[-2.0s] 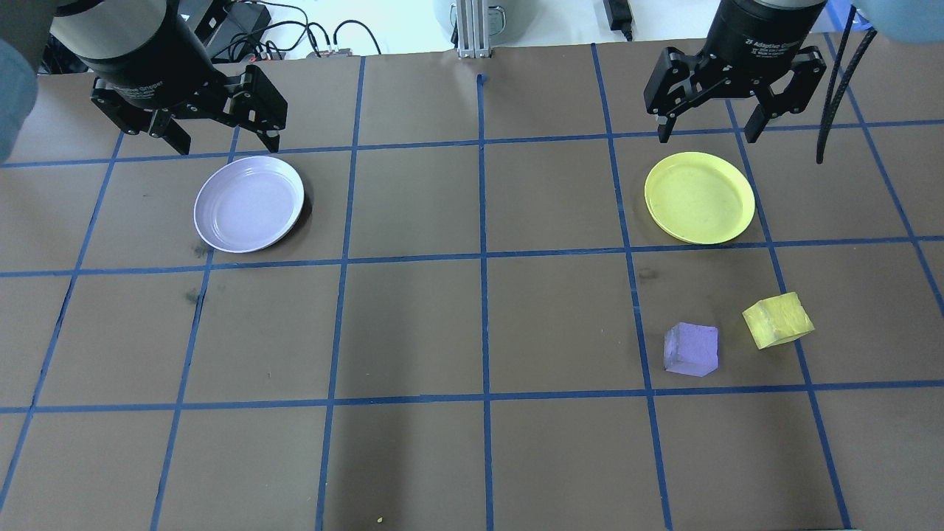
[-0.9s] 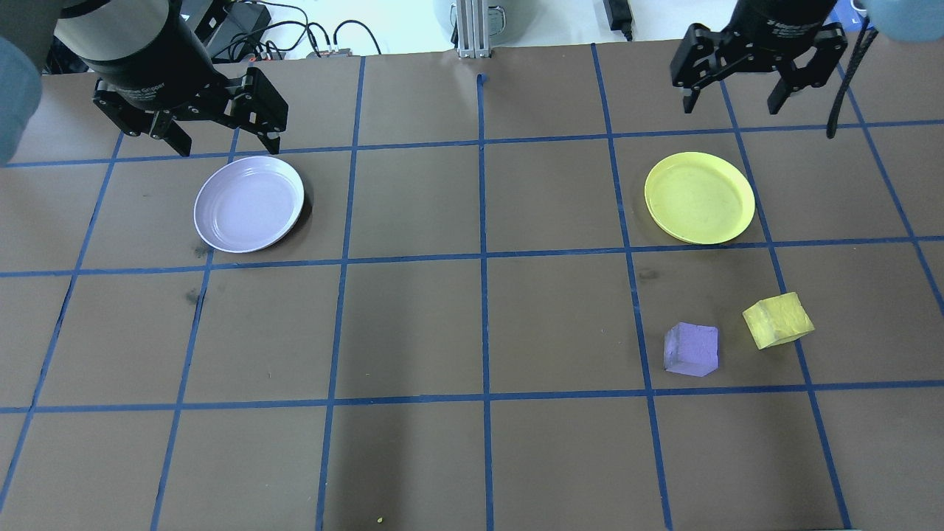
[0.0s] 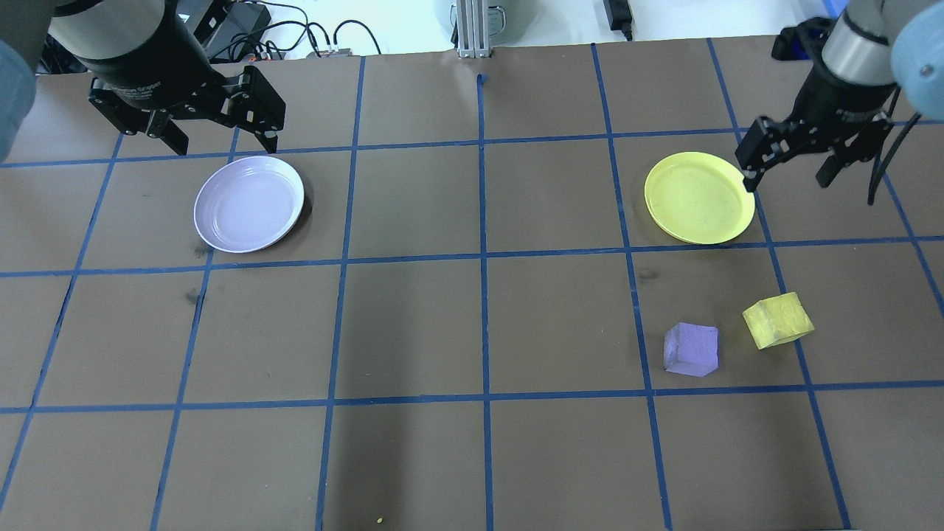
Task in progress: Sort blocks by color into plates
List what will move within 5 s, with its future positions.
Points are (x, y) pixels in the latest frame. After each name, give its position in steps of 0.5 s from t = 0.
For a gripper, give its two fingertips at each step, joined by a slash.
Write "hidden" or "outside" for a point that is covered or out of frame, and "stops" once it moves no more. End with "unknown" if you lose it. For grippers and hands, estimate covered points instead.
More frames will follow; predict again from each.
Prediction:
yellow block: (777, 320) (777, 320) (777, 320) (781, 313) (785, 258) (747, 214) (726, 201) (719, 204) stops
robot's left gripper: (187, 147)/(270, 145) (183, 150)/(267, 148) (189, 164)/(272, 162) (191, 174)/(274, 172) (187, 174)/(270, 172) (183, 174)/(268, 172) (182, 173)/(266, 171) (182, 174)/(266, 172) (178, 175)/(264, 173) (170, 191)/(258, 189) (168, 196)/(256, 194)
robot's right gripper: (746, 246)/(808, 236) (756, 313)/(811, 294) (759, 327)/(791, 314) (773, 323)/(789, 317) (779, 260)/(798, 255) (739, 201)/(760, 199) (702, 204)/(747, 199) (694, 199)/(750, 196) (685, 248)/(747, 257) (676, 324)/(734, 338) (672, 353)/(725, 366)

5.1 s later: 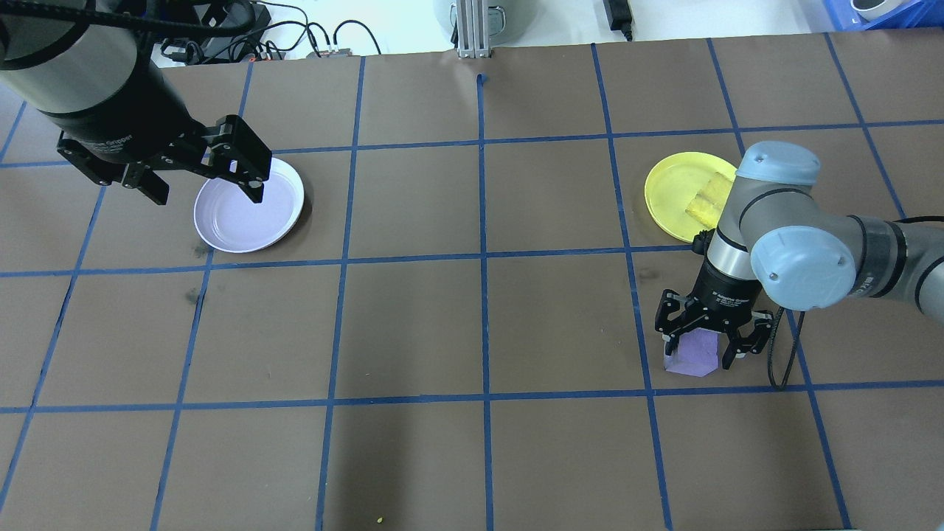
purple block: (690, 350) (687, 349) (644, 326) (555, 309) (456, 303) (416, 306) (409, 304) stops
robot's left gripper: (168, 196)/(256, 195) (168, 199)/(256, 197) (151, 196)/(242, 197) (152, 184)/(242, 184) (154, 185)/(244, 185) (153, 181)/(243, 182) (163, 190)/(251, 190) (224, 196)/(305, 197) (322, 213)/(390, 228) (348, 275)/(407, 290) (378, 289)/(434, 299)
robot's right gripper: (676, 357)/(717, 367) (683, 350)/(695, 354) (649, 332)/(665, 335) (548, 311)/(569, 311) (434, 307)/(468, 306) (386, 307)/(445, 305) (436, 271)/(500, 266) (593, 188)/(668, 186) (647, 178)/(729, 179) (647, 182)/(728, 185) (647, 187)/(729, 189)

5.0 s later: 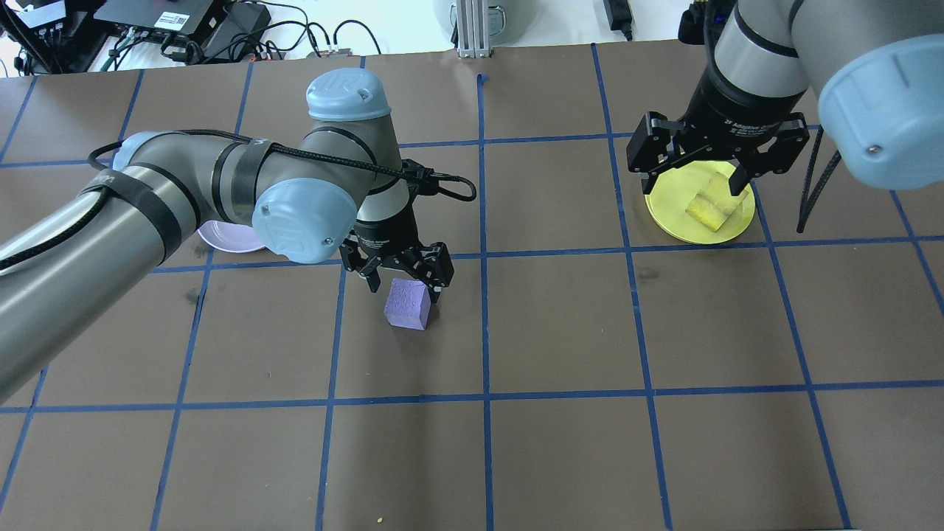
purple block: (409, 304) (409, 304) (409, 304) (409, 304) (409, 304) (409, 304) (409, 304) (409, 304) (408, 304) (404, 307) (383, 297)
robot's left gripper: (378, 289)/(434, 299) (387, 292)/(440, 300) (379, 289)/(431, 296) (382, 294)/(433, 298) (417, 291)/(417, 291) (394, 272)/(444, 275) (390, 272)/(441, 276) (390, 289)/(441, 292) (394, 304)/(430, 307) (412, 311)/(412, 311) (387, 306)/(387, 306)

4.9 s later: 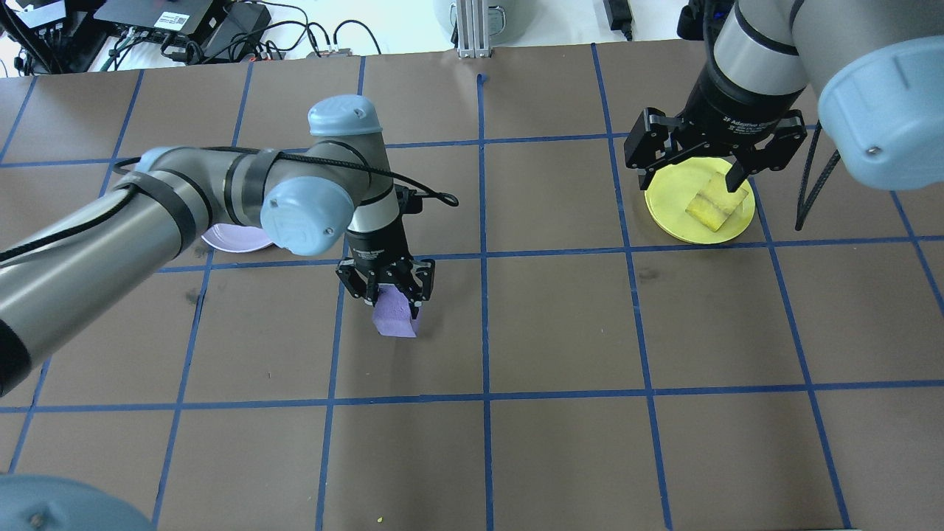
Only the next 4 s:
purple block: (394, 311) (350, 252) (265, 170) (224, 153) (246, 173) (255, 186) stops
robot's left gripper: (401, 319)/(401, 319) (329, 226)/(329, 226) (240, 160)/(240, 160) (225, 154)/(228, 155) (220, 166)/(265, 176) (217, 169)/(263, 180) (213, 113)/(270, 128) (213, 115)/(287, 126) (174, 129)/(259, 137)

